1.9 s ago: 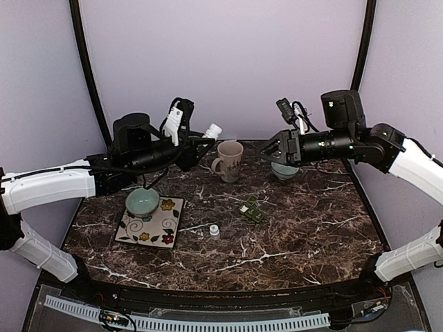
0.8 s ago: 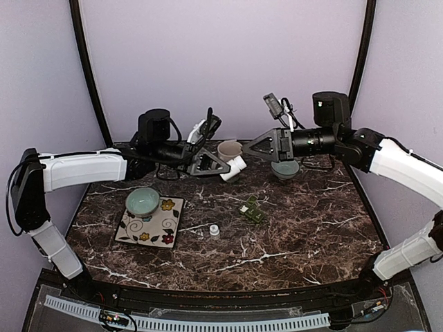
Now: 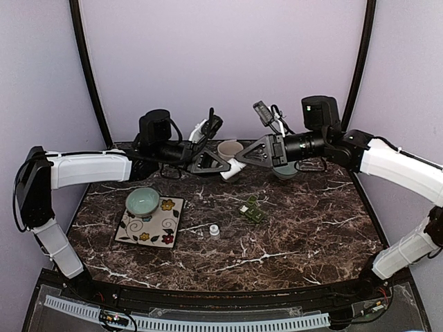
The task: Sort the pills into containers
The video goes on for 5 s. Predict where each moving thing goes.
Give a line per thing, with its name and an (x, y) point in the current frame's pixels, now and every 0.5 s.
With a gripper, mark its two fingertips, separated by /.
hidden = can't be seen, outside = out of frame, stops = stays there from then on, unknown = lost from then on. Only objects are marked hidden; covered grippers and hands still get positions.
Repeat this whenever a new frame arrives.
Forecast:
white pill bottle: (233, 168) (232, 167) (228, 163) (232, 167) (233, 169) (242, 178) (273, 181) (291, 195) (295, 199) stops
robot's left gripper: (231, 170)/(228, 168) (231, 169)/(227, 166) (228, 165)/(226, 164) (231, 166)/(236, 172) (231, 158)/(239, 167) (230, 154)/(240, 165) (217, 158)/(228, 169) (212, 170)/(224, 180) (209, 176)/(220, 185) stops
robot's right gripper: (237, 158)/(240, 158) (235, 160)/(237, 160) (231, 157)/(233, 159) (232, 156)/(235, 159) (231, 160)/(235, 163) (236, 169)/(241, 171) (274, 174)/(281, 174) (295, 191)/(302, 190) (293, 191)/(301, 191) (292, 191)/(303, 190) (292, 178)/(304, 177)

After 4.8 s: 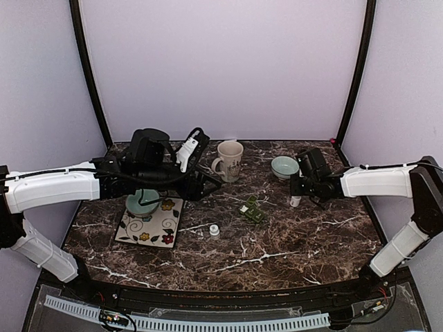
robot's left gripper: (209, 176)/(220, 185) (211, 181)/(222, 189) (213, 190)/(222, 196) (215, 197)/(224, 202) (216, 198)/(225, 203) (216, 199)/(225, 204) (216, 199)/(225, 204) (219, 205)/(225, 208) (230, 214)/(233, 216) (232, 219)/(235, 221) (235, 221)/(236, 222)
robot's right gripper: (292, 183)/(304, 183) (272, 165)/(284, 164) (253, 186)/(263, 185) (251, 193)/(260, 192) (253, 197)/(261, 196) (251, 197)/(259, 198) (250, 197)/(257, 199) (250, 197)/(257, 199) (251, 197)/(255, 198) stops

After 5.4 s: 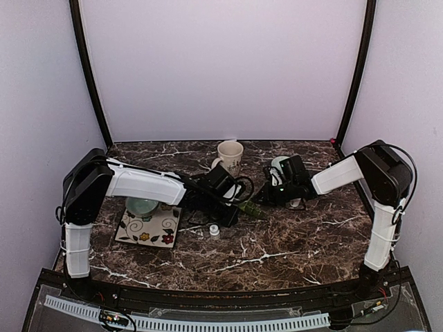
robot's right gripper: (253, 200)/(255, 201) (250, 198)/(253, 199) (247, 200)/(252, 201) (248, 197)/(255, 198) (251, 194)/(259, 194) (256, 194)/(260, 194) (256, 193)/(259, 193) (253, 196)/(255, 196) (251, 197)/(253, 197) (247, 197)/(249, 197) (244, 203)/(247, 203)

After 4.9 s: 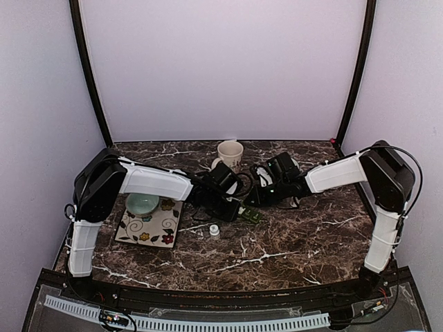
robot's left gripper: (233, 216)/(235, 216) (232, 215)/(234, 216) (233, 215)/(234, 216) (232, 215)/(233, 215) (232, 215)/(233, 215) (231, 213)/(232, 213) (231, 212)/(232, 213) (230, 212)/(231, 212) (225, 212)/(226, 212) (218, 199)/(220, 200) (217, 202)/(224, 203)
robot's right gripper: (245, 203)/(247, 203) (241, 205)/(246, 205) (239, 207)/(245, 206) (238, 209)/(244, 207) (241, 208)/(247, 206) (239, 208)/(245, 206) (237, 211)/(243, 209) (236, 211)/(242, 209) (234, 212)/(241, 210) (235, 209)/(244, 207) (238, 200)/(248, 197)

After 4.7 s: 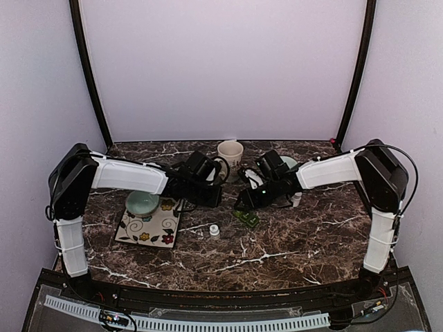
green pill organizer: (246, 217) (246, 217) (246, 217) (246, 217) (246, 217) (246, 217) (246, 217) (246, 217) (245, 211) (243, 205) (240, 203)
robot's left gripper: (218, 200)/(220, 200) (212, 199)/(221, 201) (192, 147)/(219, 158) (192, 153)/(213, 159) (205, 183)/(224, 192) (208, 193)/(227, 203) (210, 193)/(229, 203) (209, 195)/(228, 205) (207, 199)/(227, 207) (208, 197)/(229, 201) (220, 189)/(236, 190)
robot's right gripper: (235, 207)/(245, 205) (248, 193)/(258, 189) (270, 141)/(297, 137) (261, 161)/(282, 157) (253, 200)/(274, 197) (247, 220)/(271, 210) (248, 228)/(268, 213) (247, 227)/(262, 214) (249, 225)/(257, 218) (246, 215)/(254, 208) (243, 217)/(251, 209)

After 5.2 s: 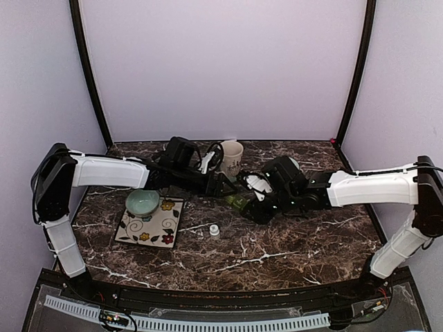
robot's left gripper: (222, 191)/(236, 191) (227, 193)/(233, 191) stops
robot's right gripper: (242, 214)/(250, 206) (241, 211)/(249, 204) (241, 211)/(249, 204) (239, 212)/(251, 202) (235, 209)/(249, 195) (233, 208)/(246, 194) (234, 206)/(243, 197) (230, 206)/(240, 195) (229, 207)/(241, 194) (230, 209)/(243, 196) (231, 209)/(242, 198)

